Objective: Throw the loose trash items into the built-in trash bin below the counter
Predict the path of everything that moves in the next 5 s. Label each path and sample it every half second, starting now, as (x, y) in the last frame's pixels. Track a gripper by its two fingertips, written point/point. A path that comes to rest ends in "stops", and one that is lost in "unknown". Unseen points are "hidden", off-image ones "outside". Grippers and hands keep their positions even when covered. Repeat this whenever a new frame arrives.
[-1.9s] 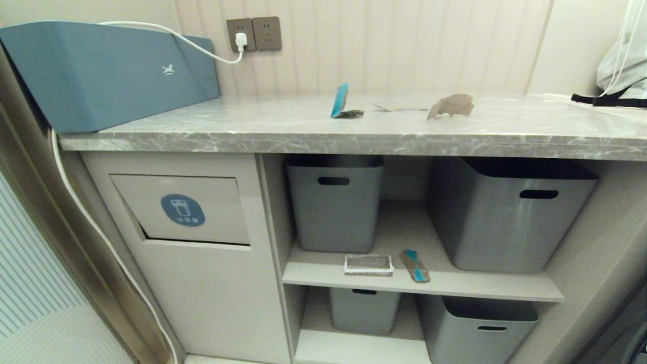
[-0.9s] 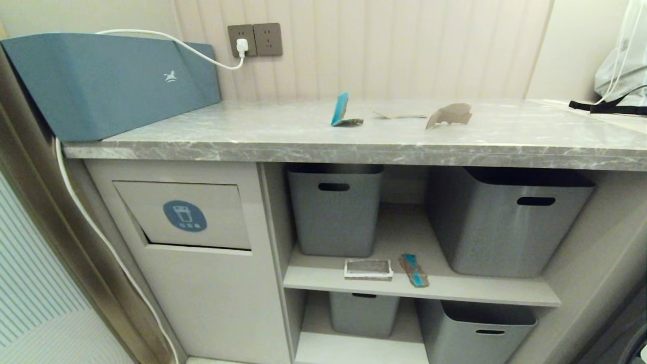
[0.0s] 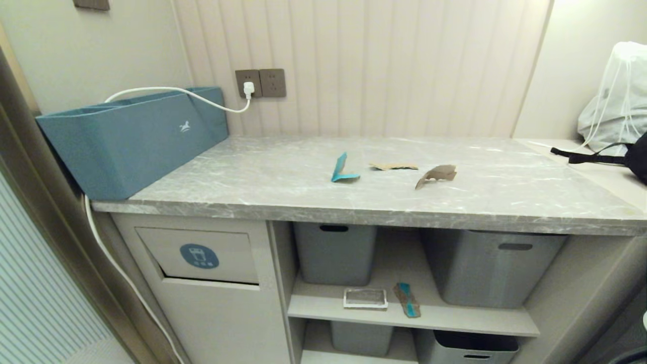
folded teal cardboard scrap: (343, 171) (343, 198) (343, 205) (343, 205) (343, 205) (343, 205) (343, 205) (343, 205) (341, 203) (329, 198) (273, 197)
rectangular clear plastic packaging: (365, 298) (364, 313) stops
trash bin flap with blue label: (201, 256) (208, 274) (209, 280) stops
robot's left gripper: outside outside outside (76, 280)/(102, 288) (212, 187)/(247, 197) (278, 170)/(313, 181) (319, 177)/(354, 191) (314, 178)/(349, 189) (319, 186)/(344, 195) (332, 191)/(333, 192) (323, 181)/(324, 181)

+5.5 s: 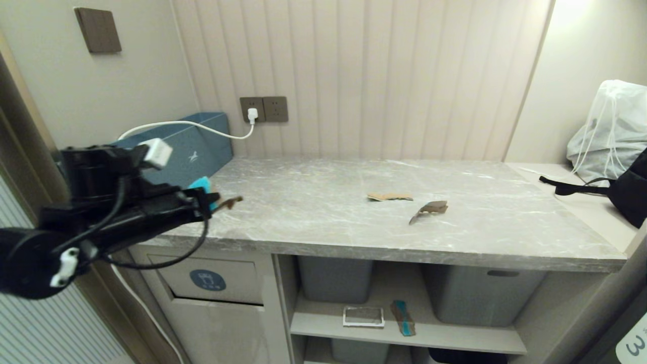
folded teal cardboard scrap: (212, 196) (165, 230) (117, 263) (120, 261) (133, 239) (156, 223) (185, 216) (216, 229) (229, 235) hidden hidden
rectangular clear plastic packaging: (363, 316) (364, 304) (366, 292) (368, 275) (368, 266) stops
trash bin flap with blue label: (209, 280) (204, 263) (198, 247) (189, 224) (184, 212) (183, 209) (186, 205) (188, 201) (191, 196) (188, 201) (184, 208)
robot's left gripper: (212, 195)/(214, 195) (118, 247)/(120, 246) (113, 264)/(115, 263) (117, 262)/(119, 260) (129, 242)/(130, 241) (148, 227)/(148, 225) (184, 220)/(184, 219) (197, 226)/(203, 209) (193, 226)/(202, 200) (180, 236)/(192, 205) (160, 261)/(174, 225)

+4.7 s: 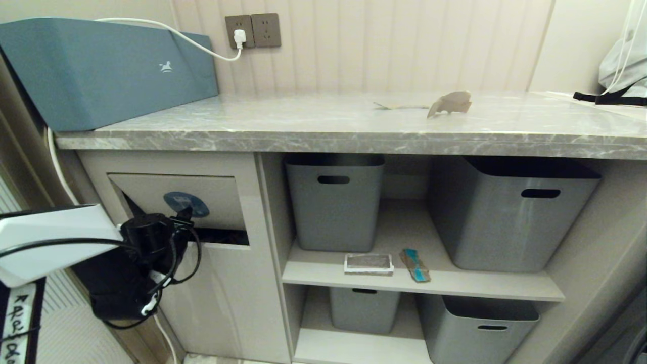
robot's left gripper: (176, 242)/(188, 209) (152, 269)/(164, 239) (161, 252)/(162, 250) (227, 288)/(229, 288) (298, 288)/(299, 288) (328, 281)/(329, 282) (341, 258)/(343, 259) (354, 243)/(369, 257) (361, 250)/(384, 275) (360, 242)/(385, 269) (352, 242)/(372, 273)

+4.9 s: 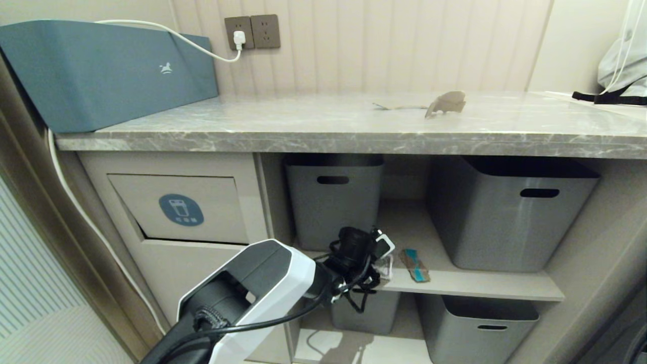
robot's left gripper: (355, 242)/(377, 271) (354, 237)/(374, 269) (346, 237)/(365, 268) (335, 234)/(353, 266) (336, 235)/(353, 264) (345, 249)/(346, 250) (350, 248)/(351, 249) (350, 255)/(352, 258) (361, 242)/(371, 266) (365, 236)/(371, 270) (371, 238)/(378, 275)

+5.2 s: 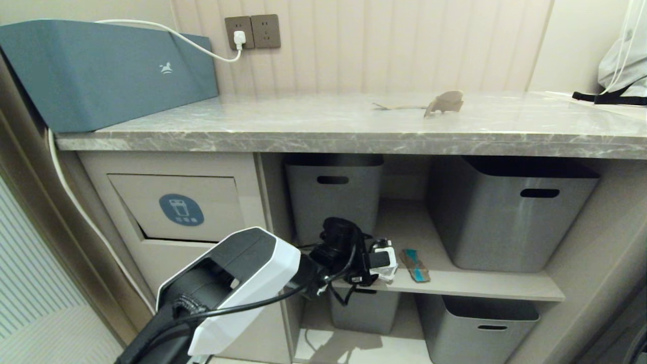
rectangular clear plastic packaging: (373, 268) (373, 268) (373, 268) (373, 268) (373, 267) (371, 265) (370, 268) (369, 272) (356, 282) (285, 313) (176, 317)
robot's left gripper: (371, 236)/(378, 274) (372, 240)/(377, 278) (371, 238)/(377, 276) (367, 240)/(372, 277) (364, 244)/(369, 274) (367, 260)/(367, 261) (368, 261)/(369, 262) (355, 270)/(355, 272) (344, 268)/(344, 269) (263, 314)/(264, 316) (147, 318)/(149, 318)

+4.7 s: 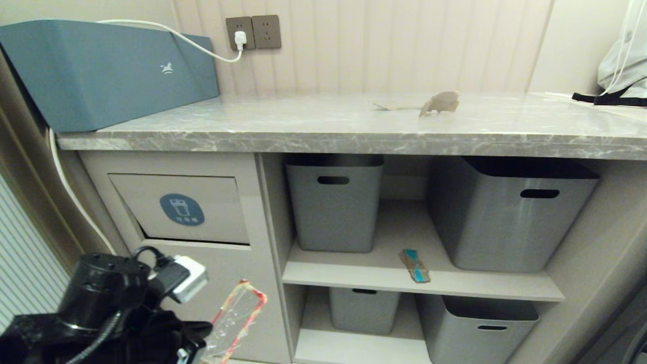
rectangular clear plastic packaging: (233, 324) (127, 312) (74, 298) (79, 291) (120, 241) (172, 224) (192, 224) (201, 226) (206, 222) hidden hidden
trash bin flap with blue label: (183, 209) (183, 209) (183, 209) (183, 209) (183, 209) (183, 209) (186, 206) (187, 203) (190, 198) (192, 195) (188, 202)
robot's left gripper: (204, 323)/(205, 324) (97, 320)/(99, 319) (49, 316)/(50, 313) (52, 308)/(53, 306) (97, 249)/(98, 248) (157, 233)/(157, 232) (179, 233)/(179, 232) (189, 223)/(189, 222) (195, 216)/(196, 214) (198, 222)/(202, 203) (192, 239)/(198, 208)

